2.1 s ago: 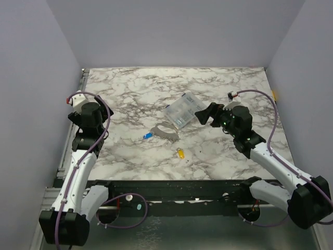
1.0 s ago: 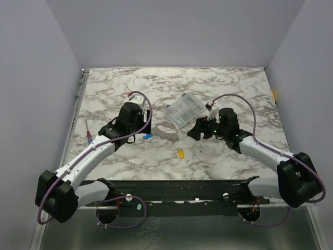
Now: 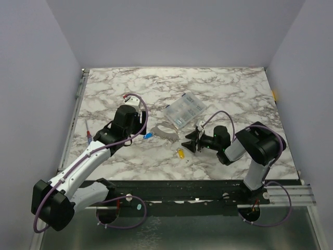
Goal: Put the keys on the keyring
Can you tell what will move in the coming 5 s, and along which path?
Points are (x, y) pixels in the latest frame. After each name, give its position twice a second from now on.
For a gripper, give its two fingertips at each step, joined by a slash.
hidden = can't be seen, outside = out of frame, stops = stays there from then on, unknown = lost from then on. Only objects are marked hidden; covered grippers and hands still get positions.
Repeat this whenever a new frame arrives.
metal keyring plate with rings: (165, 132) (165, 132) (164, 132) (164, 132) (164, 131) (164, 131) (163, 131) (162, 131) (163, 132) (166, 135) (176, 141)
blue tagged key: (148, 136) (148, 136) (147, 136) (147, 136) (147, 136) (147, 136) (146, 136) (146, 136) (145, 137) (146, 138) (171, 154)
robot's right gripper: (182, 144)/(185, 137) (179, 140)/(182, 135) (176, 141)/(178, 137) (177, 142)/(179, 136) (175, 138)/(177, 133) (175, 140)/(177, 135) (174, 140)/(176, 136) (174, 139)/(175, 138) (175, 138)/(175, 138) (176, 138)/(176, 138) (176, 132)/(176, 132)

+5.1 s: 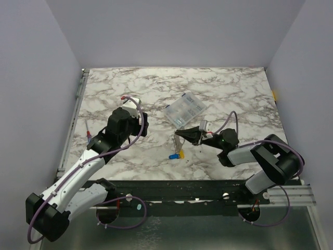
metal keyring plate with rings: (178, 142) (181, 131) (188, 122) (196, 128) (201, 128) (217, 121) (220, 120) (220, 120) (218, 120) stops
blue tagged key: (174, 156) (181, 146) (183, 134) (184, 140) (193, 143) (208, 135) (211, 134) (211, 134) (208, 133) stops
robot's left gripper: (134, 119)/(148, 123) (141, 120)/(154, 125) (145, 120)/(159, 127) (150, 120)/(163, 128) (154, 117)/(168, 125) (171, 130)/(181, 138) (181, 146)/(186, 153) (180, 148)/(183, 152) (181, 149)/(183, 150) (182, 149)/(182, 149) (185, 146)/(185, 146)
robot's right gripper: (176, 131)/(176, 131) (185, 119)/(185, 119) (196, 112)/(196, 112) (201, 119)/(201, 119) (207, 118)/(207, 118) (223, 110)/(223, 110) (228, 108)/(228, 108) (227, 108)/(227, 108) stops

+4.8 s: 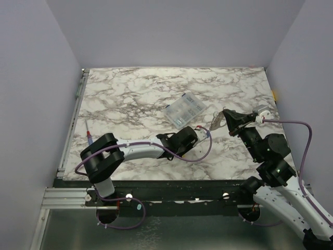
metal keyring plate with rings: (217, 120) (216, 120) (211, 118) (198, 128) (186, 139) (181, 147) (180, 151) (179, 156) (179, 158) (181, 160) (181, 160)
blue tagged key: (208, 134) (208, 133) (203, 131) (194, 141) (181, 152) (177, 161) (176, 167) (175, 172) (177, 174) (181, 176) (181, 176)
yellow tagged key: (182, 153) hidden (183, 142) (174, 142) (170, 143) (172, 146) (175, 150) (178, 153) stops
robot's left gripper: (184, 148)/(184, 148) (186, 144)/(186, 144) (183, 137)/(183, 137) (171, 136)/(171, 136) (171, 140)/(171, 140) (170, 143)/(170, 143) (171, 142)/(171, 142) (177, 151)/(177, 151) stops
robot's right gripper: (225, 109)/(225, 109) (223, 108)/(223, 108) (218, 107)/(218, 107) (200, 116)/(200, 116) (186, 130)/(186, 130) (182, 138)/(182, 138) (183, 149)/(183, 149) (183, 151)/(183, 151) (182, 153)/(182, 153) stops

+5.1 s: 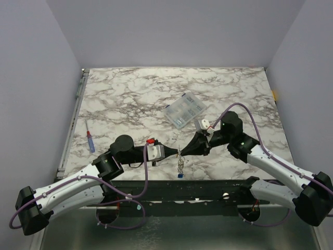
metal keyring plate with rings: (181, 160) (180, 158) (181, 158) (180, 157) (180, 156) (180, 154) (183, 147) (186, 142) (189, 145) (190, 147) (190, 149)
blue tagged key: (180, 176) (177, 174) (180, 173) (179, 172) (179, 171) (179, 170) (180, 162) (182, 156) (183, 160) (185, 162) (186, 166)
yellow tagged key: (178, 154) (178, 154) (178, 153) (178, 153) (177, 154) (178, 151) (182, 142) (187, 136) (191, 137) (193, 138) (194, 139)
robot's left gripper: (178, 152)/(178, 152) (178, 152)/(178, 152) (178, 152)/(178, 152) (178, 152)/(178, 152) (177, 146)/(178, 154) (175, 143)/(177, 150) (175, 134)/(178, 141) (178, 128)/(183, 136) (182, 120)/(190, 134) (186, 119)/(193, 133) (190, 124)/(194, 134)
robot's right gripper: (181, 153)/(181, 153) (181, 151)/(181, 151) (181, 150)/(181, 150) (182, 149)/(182, 149) (182, 148)/(182, 148) (181, 147)/(181, 147) (184, 137)/(184, 137) (190, 131)/(190, 131) (193, 134)/(193, 134) (194, 136)/(194, 136) (195, 137)/(195, 137)

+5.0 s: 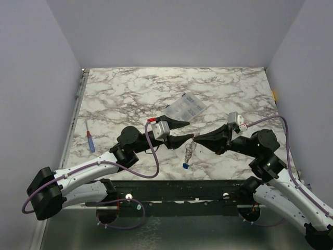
blue tagged key: (186, 166) (188, 167) (188, 169) (188, 171) (187, 171) (188, 169) (190, 166) (191, 163) (192, 164) (194, 166) (190, 163)
yellow tagged key: (194, 139) (192, 142) (191, 145) (190, 150) (189, 151) (189, 150) (192, 147) stops
robot's left gripper: (190, 124)/(194, 134) (184, 122)/(189, 135) (190, 135)/(191, 143) (190, 140)/(191, 148) (192, 142)/(192, 148) (193, 145)/(193, 147) (194, 142)/(194, 142) (193, 133)/(195, 142) (194, 136)/(194, 139) stops
robot's right gripper: (195, 137)/(195, 137) (195, 137)/(195, 137) (195, 142)/(195, 142) (194, 146)/(194, 146) (194, 146)/(194, 146) (194, 146)/(194, 146) (195, 143)/(195, 143) (195, 141)/(195, 141) stops

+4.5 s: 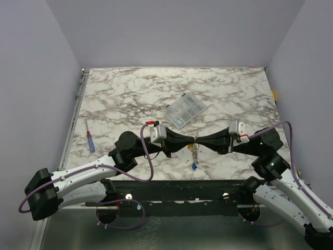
blue tagged key: (194, 166) (190, 163) (186, 160) (190, 162) (191, 163) (191, 164) (190, 164) (189, 162) (189, 162) (192, 162) (192, 163)
robot's left gripper: (194, 139)/(194, 139) (194, 139)/(194, 139) (196, 137)/(196, 137) (196, 136)/(196, 136) (194, 137)/(194, 137) (191, 139)/(191, 139) (192, 140)/(192, 140) (192, 140)/(192, 140) (193, 140)/(193, 140) (192, 139)/(192, 139) (187, 127)/(192, 141)
robot's right gripper: (196, 139)/(196, 139) (196, 140)/(196, 139) (195, 141)/(196, 137) (196, 143)/(197, 136) (196, 139)/(199, 128) (196, 141)/(197, 131) (193, 142)/(194, 134) (193, 142)/(194, 136) (193, 139)/(194, 136) (194, 139)/(194, 139) (196, 139)/(196, 139)

